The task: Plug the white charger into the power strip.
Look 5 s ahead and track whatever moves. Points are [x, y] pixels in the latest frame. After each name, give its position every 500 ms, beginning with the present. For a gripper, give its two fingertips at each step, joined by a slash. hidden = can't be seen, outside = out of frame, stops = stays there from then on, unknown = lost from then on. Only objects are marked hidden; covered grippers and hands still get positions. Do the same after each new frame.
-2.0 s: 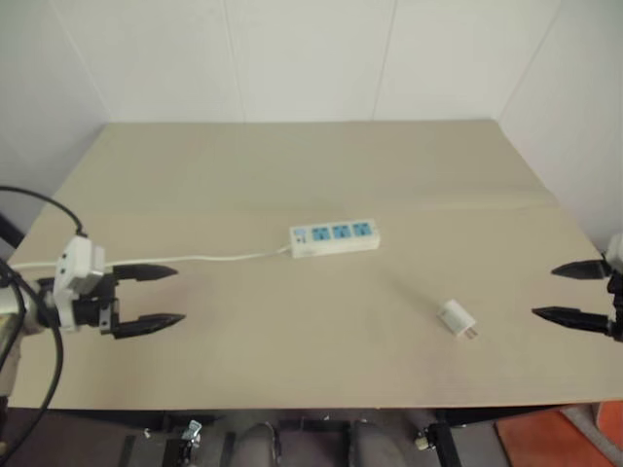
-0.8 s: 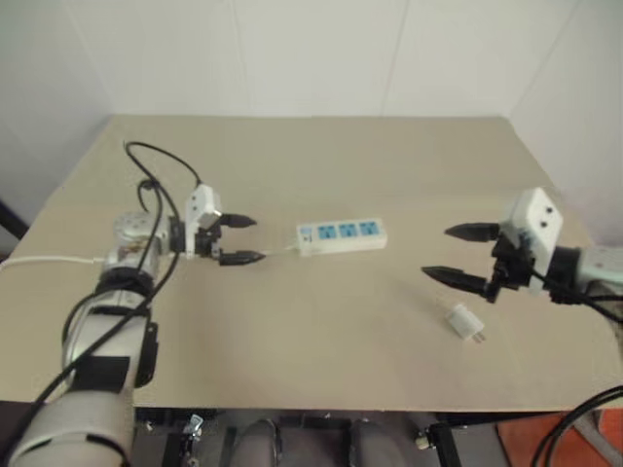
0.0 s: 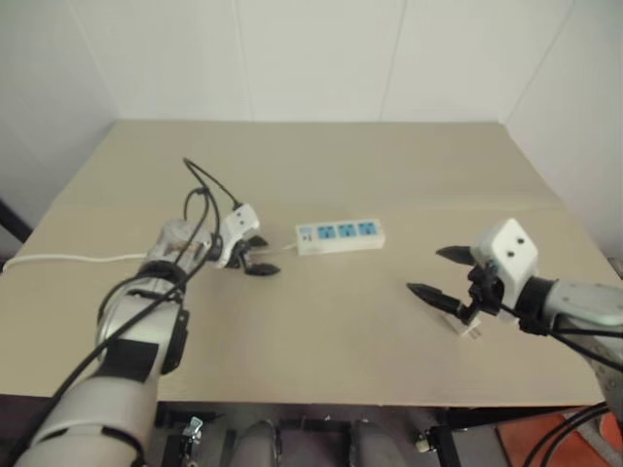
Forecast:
white power strip: [340, 237] [337, 238] [302, 263] [302, 270] [302, 270] [302, 270] [304, 270] [307, 270] [314, 283] [325, 289] [332, 291]
white charger: [461, 319] [461, 319] [457, 316] [461, 319] [461, 319] [463, 321] [464, 321] [465, 322] [466, 323] [472, 325] [474, 326]
left gripper: [269, 243]/[281, 270] [270, 255]/[273, 261] [229, 283]/[231, 289] [234, 255]/[237, 287] [252, 240]/[259, 274] [266, 255]/[275, 289] [268, 258]/[279, 290] [271, 259]/[281, 288] [278, 267]/[283, 300] [290, 270]/[291, 304] [296, 270]/[297, 305]
right gripper: [435, 252]/[406, 284] [426, 254]/[398, 285] [416, 256]/[388, 288] [409, 254]/[384, 286] [410, 256]/[384, 288] [411, 255]/[385, 287] [414, 253]/[387, 286] [415, 253]/[387, 285] [445, 241]/[418, 276] [459, 276]/[435, 301] [463, 289]/[435, 309]

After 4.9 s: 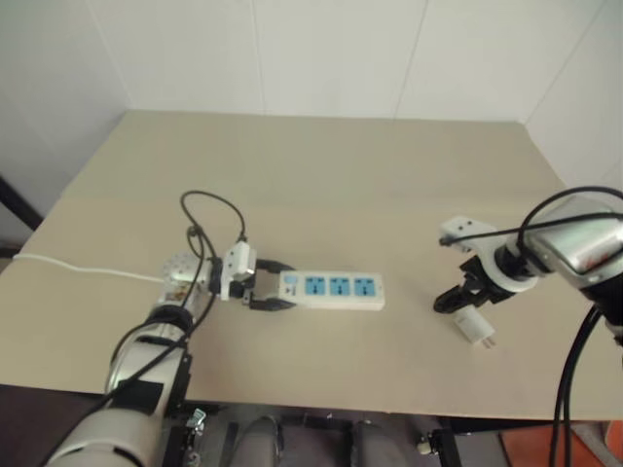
white charger: [474, 326] [474, 326] [474, 326] [461, 310] [440, 284] [395, 253] [335, 225] [311, 246] [304, 263] [311, 264] [309, 266]
right gripper: [462, 287]/[434, 307] [466, 296]/[440, 316] [470, 306]/[447, 324] [455, 294]/[435, 311] [432, 271]/[416, 286] [384, 242]/[375, 255] [326, 208]/[319, 223] [303, 231]/[295, 245] [297, 248]/[290, 262] [305, 249]/[299, 263] [302, 252]/[296, 266]

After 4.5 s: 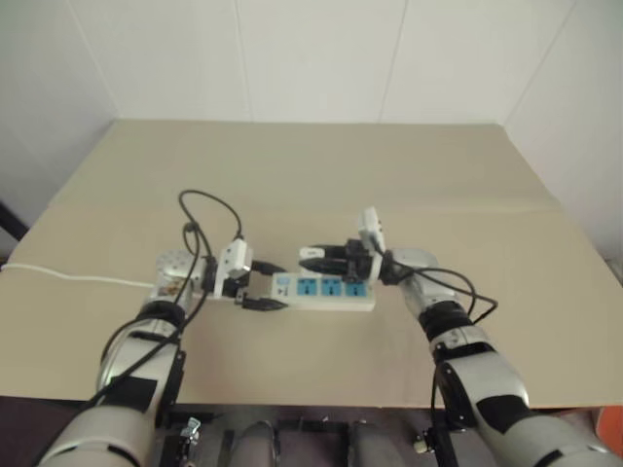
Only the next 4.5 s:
white charger: [311, 264] [309, 266] [306, 269] [303, 272] stops
left gripper: [287, 270]/[288, 306] [286, 271]/[287, 306] [285, 271]/[287, 306] [284, 272]/[286, 306] [283, 273]/[284, 306] [282, 274]/[284, 307] [281, 274]/[283, 308] [253, 274]/[254, 311] [217, 273]/[218, 314] [182, 271]/[182, 317]
right gripper: [305, 249]/[299, 263] [302, 252]/[296, 266] [299, 255]/[293, 269] [297, 257]/[291, 272] [295, 261]/[288, 276] [295, 260]/[288, 280] [295, 260]/[287, 284] [342, 254]/[337, 289] [404, 253]/[399, 291] [473, 250]/[467, 293]

